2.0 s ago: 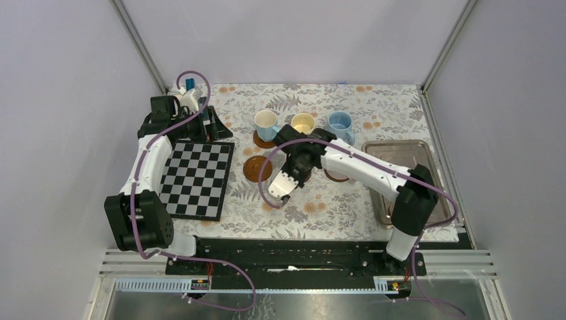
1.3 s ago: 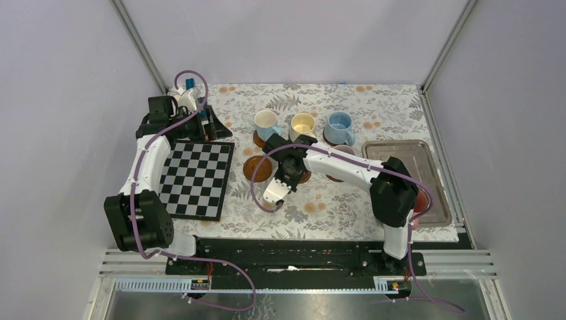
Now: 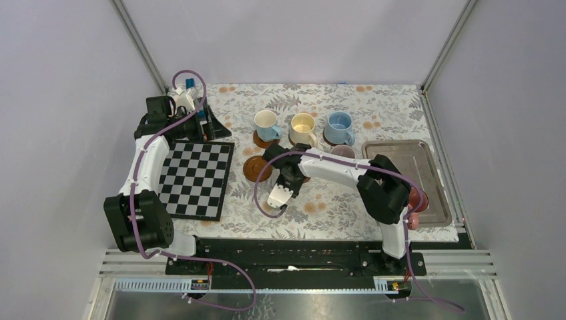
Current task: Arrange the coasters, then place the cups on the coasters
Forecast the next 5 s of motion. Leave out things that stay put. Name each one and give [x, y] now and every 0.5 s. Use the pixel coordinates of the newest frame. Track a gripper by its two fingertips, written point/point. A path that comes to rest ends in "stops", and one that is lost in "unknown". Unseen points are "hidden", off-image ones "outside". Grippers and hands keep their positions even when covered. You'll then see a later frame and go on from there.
robot's left gripper: [215, 136]/[231, 132] [215, 136]/[231, 132] [228, 130]/[246, 137] [259, 138]/[278, 151] [233, 129]/[258, 129] [221, 131]/[247, 127] stops
robot's right gripper: [299, 177]/[291, 173] [302, 181]/[282, 170] [302, 162]/[302, 134] [332, 152]/[352, 144] [291, 172]/[314, 166] [287, 172]/[310, 170] [293, 174]/[307, 173] [304, 177]/[314, 175] [306, 175]/[313, 172] [307, 175]/[310, 173] [307, 177]/[310, 175]

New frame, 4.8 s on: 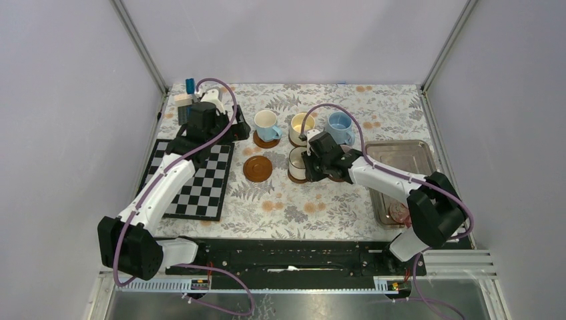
robot's right gripper: [307, 176]/[310, 175] [306, 179]/[309, 177] [309, 180]/[312, 178] [310, 180]/[312, 177] [312, 178]/[315, 176] [310, 180]/[313, 178] [302, 185]/[321, 171] [353, 138]/[374, 131] [412, 187]/[437, 183] [402, 218]/[425, 213] [399, 222]/[422, 219]

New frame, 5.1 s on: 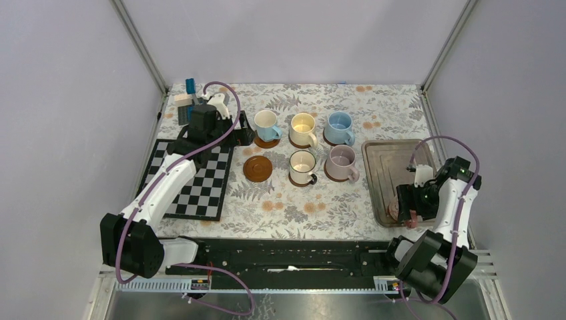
pink patterned mug: [407, 206] [407, 204] [406, 194] [406, 181] [405, 175] [405, 174] [404, 173] [404, 172] [406, 168] [410, 137] [347, 101]
metal tray: [407, 182] [406, 180] [405, 173] [404, 162] [403, 156] stops
robot's left gripper: [232, 136]/[255, 134] [232, 136]/[255, 134] [231, 136]/[254, 134] [231, 136]/[254, 134] [231, 136]/[254, 134] [230, 136]/[253, 134] [230, 138]/[253, 135] [229, 138]/[252, 135] [229, 138]/[252, 135] [227, 138]/[250, 134] [206, 128]/[228, 120]
robot's right gripper: [399, 220]/[422, 218] [398, 215]/[421, 212] [396, 203]/[418, 202] [396, 187]/[417, 185] [397, 188]/[418, 186] [397, 196]/[418, 195] [403, 190]/[414, 189] [407, 190]/[411, 190] [411, 183]/[415, 183] [413, 154]/[418, 154] [353, 115]/[357, 112]

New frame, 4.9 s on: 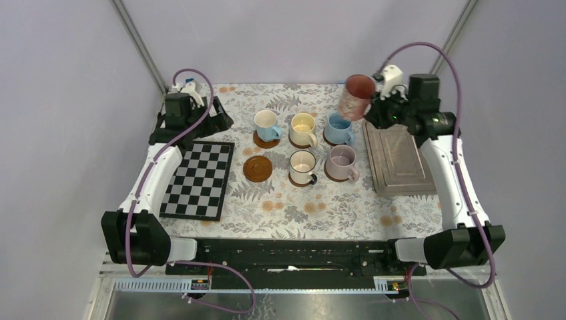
pink patterned mug: [356, 98] [274, 123] [259, 140] [258, 148] [254, 155] [254, 157] stops
robot's left gripper: [210, 128]/[232, 121] [198, 130]/[220, 120] [198, 130]/[220, 121] [197, 127]/[219, 118] [196, 127]/[218, 118] [196, 127]/[218, 117] [195, 126]/[217, 117] [195, 126]/[217, 117] [196, 128]/[218, 119] [196, 129]/[218, 119] [205, 129]/[225, 122]
robot's right gripper: [366, 116]/[370, 114] [291, 135]/[294, 132] [271, 152]/[274, 148] [271, 159]/[274, 156] [265, 168]/[268, 165] [266, 170]/[269, 166] [267, 171]/[270, 168] [267, 171]/[270, 169] [267, 172]/[270, 169] [262, 172]/[271, 165] [253, 178]/[269, 160]

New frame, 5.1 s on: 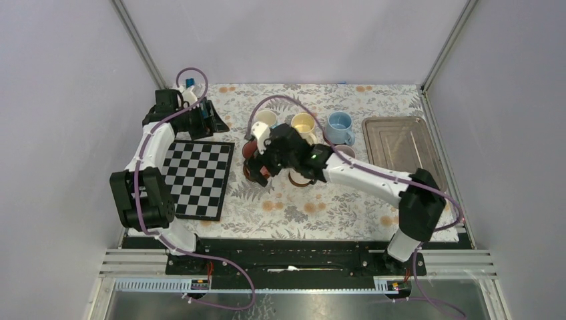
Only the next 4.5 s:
robot's left gripper: [213, 133]/[228, 128] [225, 148]/[228, 148] [236, 160]/[239, 160] [240, 162]/[243, 162] [243, 161]/[245, 161] [246, 161]/[248, 162] [247, 164]/[248, 164] [245, 163]/[248, 163] [217, 126]/[234, 127] [193, 114]/[217, 117]
robot's right gripper: [251, 176]/[265, 155] [308, 131]/[325, 119] [348, 119]/[366, 113] [351, 120]/[368, 117] [350, 122]/[367, 119] [350, 123]/[366, 120] [350, 122]/[366, 120] [350, 124]/[366, 121] [355, 124]/[372, 120] [390, 130]/[408, 131]

